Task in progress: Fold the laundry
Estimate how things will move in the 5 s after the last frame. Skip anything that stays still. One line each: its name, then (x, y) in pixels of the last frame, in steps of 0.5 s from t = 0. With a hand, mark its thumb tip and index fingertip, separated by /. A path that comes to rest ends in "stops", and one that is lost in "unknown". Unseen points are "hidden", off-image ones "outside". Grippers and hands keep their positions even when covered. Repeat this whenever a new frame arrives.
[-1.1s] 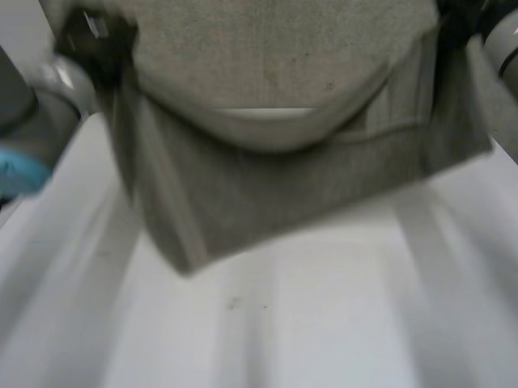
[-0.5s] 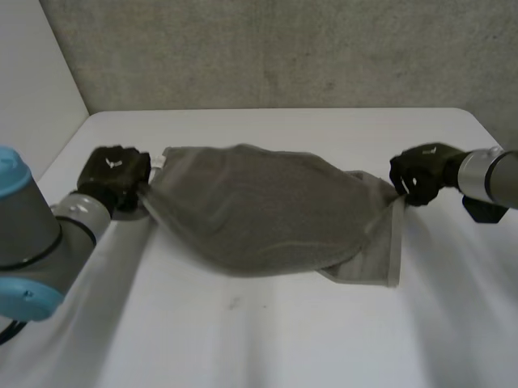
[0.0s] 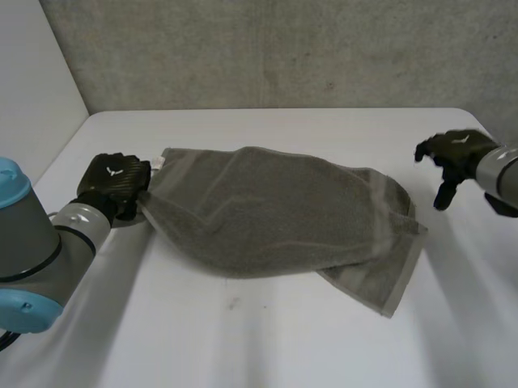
grey towel: (282, 216) (282, 216) (282, 217) (280, 214) (282, 207) (282, 201) (279, 198) (276, 194) (277, 205) (279, 226) (279, 226)
left hand: (134, 209)/(146, 183) (133, 209)/(144, 183) (131, 210)/(142, 183) (132, 211)/(143, 185) (120, 221)/(134, 195) (118, 223)/(134, 197) (130, 216)/(144, 191) (141, 210)/(155, 185) (151, 205)/(163, 181) (159, 200)/(169, 179) (164, 192)/(181, 162)
right hand: (439, 207)/(418, 158) (401, 266)/(379, 219) (371, 311)/(349, 266) (373, 295)/(355, 262) (432, 246)/(412, 221) (461, 219)/(441, 194) (448, 218)/(429, 194) (435, 217)/(418, 195) (426, 217)/(409, 193) (420, 217)/(401, 191) (410, 200)/(394, 160)

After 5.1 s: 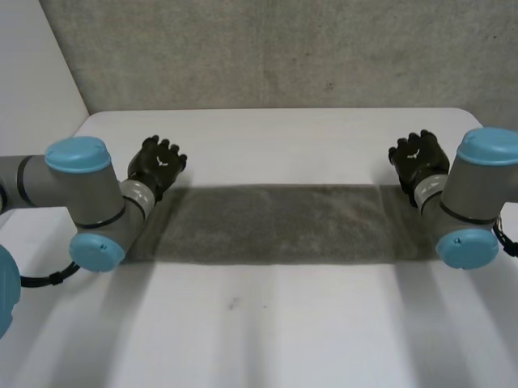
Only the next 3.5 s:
grey towel: (279, 225) (279, 225) (289, 230) (298, 235) (306, 239) (306, 240) (306, 242) (283, 255)
left hand: (164, 191)/(184, 158) (137, 193)/(164, 118) (137, 203)/(161, 127) (137, 213)/(157, 135) (139, 223)/(157, 144) (147, 230)/(167, 150) (154, 227)/(174, 145) (172, 209)/(193, 121)
right hand: (408, 196)/(393, 153) (439, 200)/(417, 133) (375, 219)/(352, 166) (311, 238)/(287, 199) (283, 257)/(258, 221) (375, 261)/(355, 202) (373, 226)/(352, 184) (296, 249)/(258, 185)

